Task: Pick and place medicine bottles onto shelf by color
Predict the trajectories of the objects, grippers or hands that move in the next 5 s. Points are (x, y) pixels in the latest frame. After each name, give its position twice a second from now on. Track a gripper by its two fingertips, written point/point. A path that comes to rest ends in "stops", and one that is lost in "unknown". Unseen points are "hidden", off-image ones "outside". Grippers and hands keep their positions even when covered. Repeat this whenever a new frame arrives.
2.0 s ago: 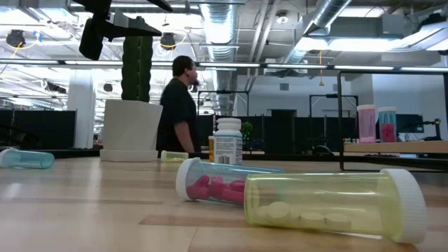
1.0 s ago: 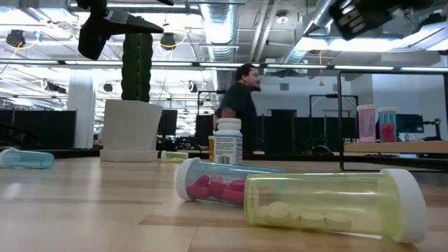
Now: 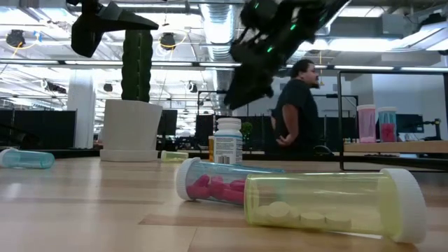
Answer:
translucent teal pill bottle: hidden hidden hidden hidden hidden hidden (239, 100) (360, 21) hidden hidden hidden
robot's left gripper: (159, 25)/(167, 0) (159, 25)/(166, 0) (159, 25)/outside (159, 25)/outside (159, 25)/outside (159, 26)/(166, 0) (158, 27)/(165, 2) (157, 30)/(165, 6) (158, 32)/(166, 10) (160, 35)/(170, 13) (160, 35)/(169, 12)
robot's right gripper: (224, 102)/(231, 107) (209, 121)/(219, 125) (210, 123)/(222, 127) (211, 141)/(224, 143) (208, 144)/(220, 145) (215, 144)/(221, 144) (233, 85)/(236, 89) (371, 11)/(351, 23) outside outside outside

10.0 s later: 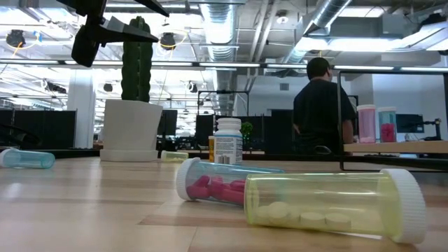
robot's left gripper: (159, 38)/(169, 16) (159, 38)/(168, 17) (161, 37)/(170, 14) (163, 33)/(171, 9) (153, 10)/outside (147, 1)/outside (147, 3)/outside (146, 3)/outside (145, 7)/outside (144, 9)/outside (143, 12)/outside
robot's right gripper: outside outside outside/(338, 4) (289, 29)/(282, 49) (239, 79)/(244, 86) (225, 110)/(237, 114) (227, 104)/(229, 101) (242, 109)/(236, 102) (242, 98)/(225, 94) (240, 99)/(220, 91) (241, 98)/(218, 91)

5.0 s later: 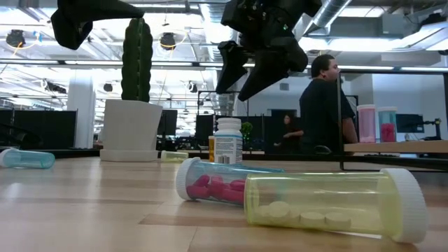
white labeled medicine bottle: (228, 142) (228, 142) (228, 142) (228, 142) (228, 142) (236, 142) (255, 136) (292, 100) hidden hidden hidden
robot's left gripper: (143, 12)/outside (143, 14)/outside (142, 16)/outside (142, 17)/outside (142, 17)/outside (142, 16)/outside (143, 15)/outside (143, 15)/outside (143, 15)/outside (146, 17)/outside (150, 22)/outside
robot's right gripper: (241, 98)/(218, 91) (245, 123)/(220, 113) (244, 145)/(217, 133) (237, 143)/(215, 131) (238, 143)/(214, 131) (244, 150)/(222, 139) (257, 150)/(242, 145) (292, 111)/(277, 116) (398, 30)/(366, 53) outside outside

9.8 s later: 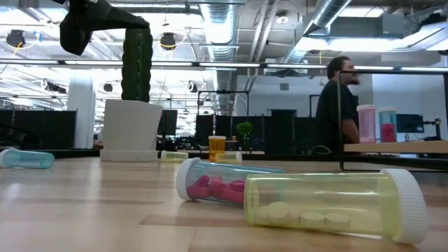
empty blue pill bottle: (27, 159) (27, 159) (27, 159) (27, 159) (27, 159) (27, 159) (27, 159) (27, 159) (29, 159) (28, 159) (36, 158)
robot's left gripper: (150, 23)/outside (149, 23)/outside (150, 24)/outside (151, 14)/outside (153, 43)/(153, 19) (38, 111)/(33, 112) (9, 141)/outside (19, 156)/outside (42, 160)/(25, 164) (39, 168)/(23, 172) (41, 167)/(39, 168)
robot's right gripper: outside outside outside/(361, 5) outside outside outside outside outside/(323, 9) stops

